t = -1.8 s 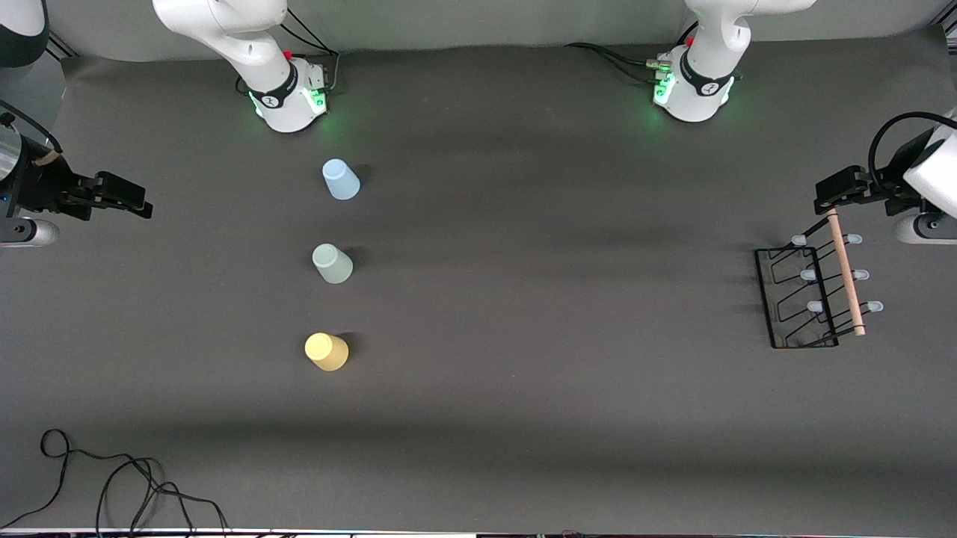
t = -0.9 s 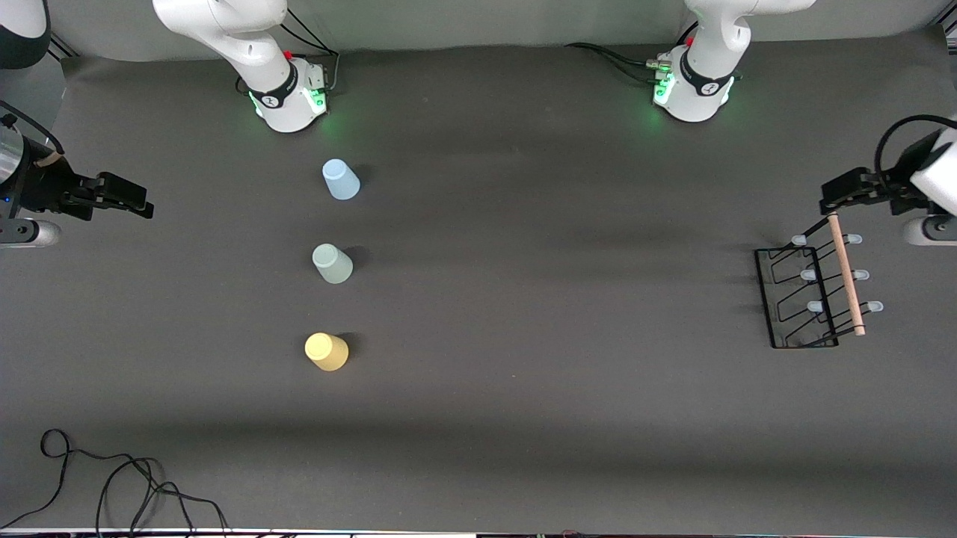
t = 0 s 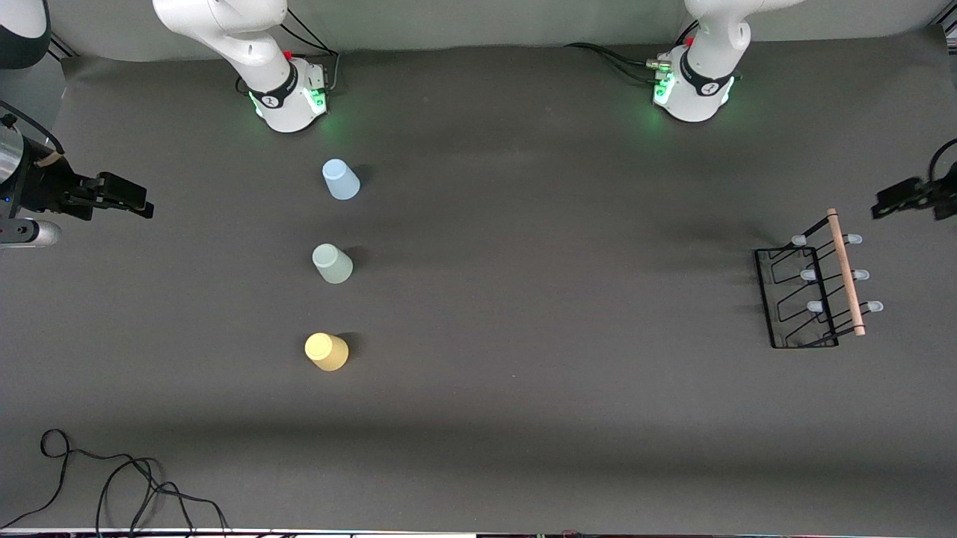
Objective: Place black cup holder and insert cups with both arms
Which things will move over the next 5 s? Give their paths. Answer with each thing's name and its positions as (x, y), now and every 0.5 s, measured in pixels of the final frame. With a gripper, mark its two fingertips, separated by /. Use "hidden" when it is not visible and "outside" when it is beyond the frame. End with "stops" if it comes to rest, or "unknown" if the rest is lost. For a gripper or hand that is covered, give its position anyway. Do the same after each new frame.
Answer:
black wire cup holder with wooden handle: (813, 284) (813, 284) (813, 284) (802, 280) (790, 276) (750, 273) (633, 271) (516, 269) (434, 268) stops
robot's left gripper: (878, 213)/(937, 214) (837, 252)/(887, 252) (833, 261)/(857, 261) (853, 260)/(862, 260) (914, 237)/(924, 238) (752, 247)/(761, 247) (557, 246)/(566, 245) (445, 232)/(453, 232) (421, 237)/(428, 237) (415, 243)/(438, 243) (484, 209)/(541, 208)
robot's right gripper: (94, 214)/(150, 212) (94, 214)/(150, 212) (94, 214)/(150, 212) (94, 214)/(150, 212) (94, 214)/(150, 212) (94, 214)/(150, 212) (93, 214)/(149, 212) (92, 214)/(148, 212) (91, 213)/(147, 211) (92, 212)/(148, 211) (115, 210)/(170, 212)

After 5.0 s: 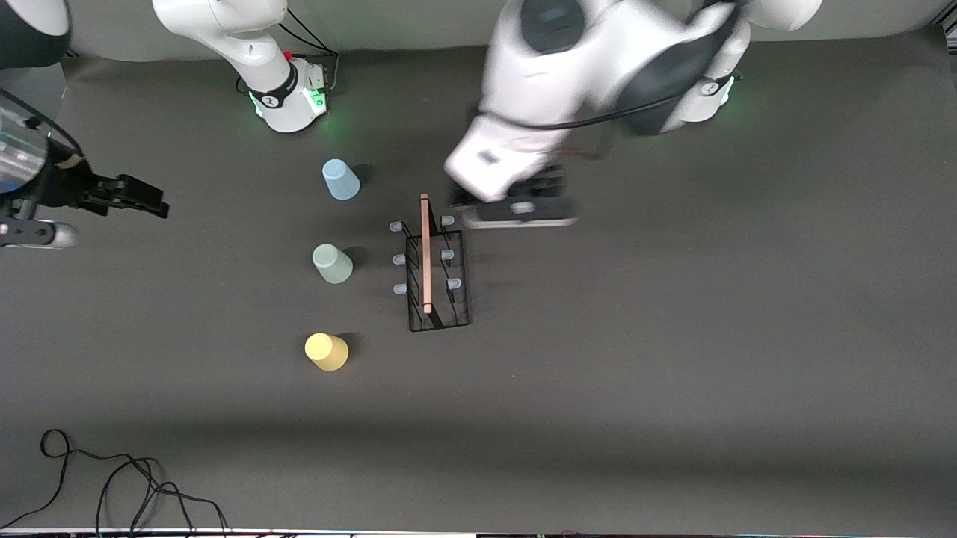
pale green cup: (332, 263) (332, 263) (332, 263) (332, 263) (333, 263) (335, 262) (338, 256) (340, 250) (364, 239) (393, 228) (401, 239)
robot's left gripper: (470, 211)/(527, 210) (713, 214)/(772, 217) (820, 219)/(881, 223) (820, 216)/(887, 220) (826, 204)/(894, 211) (824, 205)/(893, 209) (824, 205)/(892, 209) (825, 205)/(893, 209) stops
robot's right gripper: (111, 210)/(166, 212) (212, 224)/(262, 228) (270, 251)/(312, 254) (295, 259)/(332, 264) (316, 265)/(352, 271) (317, 262)/(353, 268) (320, 262)/(347, 266) (313, 248)/(343, 254) (370, 220)/(400, 227) (376, 222)/(405, 229) (370, 223)/(410, 234)

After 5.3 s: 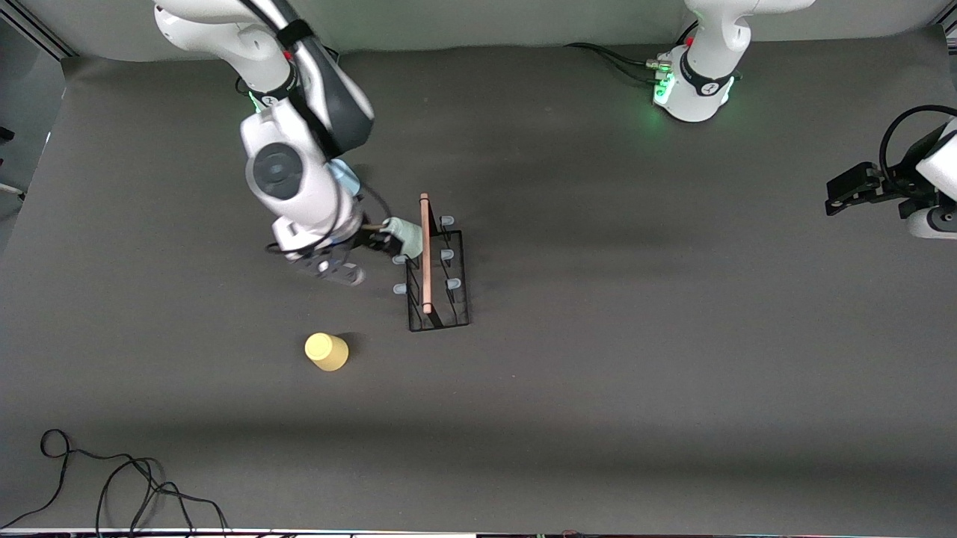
yellow cup: (326, 351) (326, 351) (326, 351) (326, 351) (349, 323) (380, 284) (397, 284) (402, 287) stops
robot's right gripper: (349, 243)/(390, 253) (290, 303)/(333, 310) (300, 346)/(340, 351) (309, 353)/(340, 355) (298, 329)/(328, 332) (359, 282)/(389, 289) (382, 284)/(411, 292) (368, 281)/(408, 293) (244, 213)/(291, 226) (113, 187)/(166, 188) (105, 197)/(161, 195)

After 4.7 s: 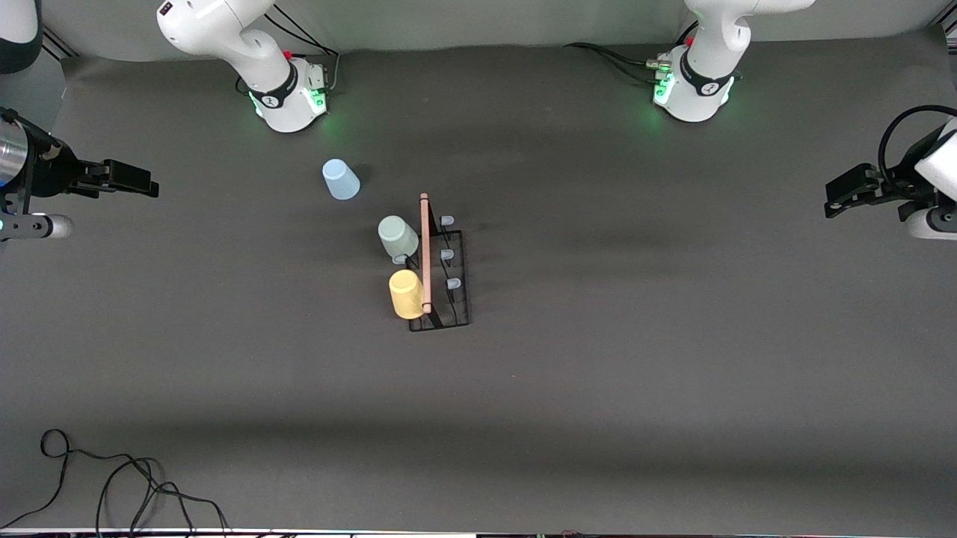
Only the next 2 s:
robot's right gripper: (101, 192)/(155, 191) (104, 197)/(160, 195) (96, 200)/(154, 198) (75, 204)/(134, 201) (80, 203)/(138, 199)

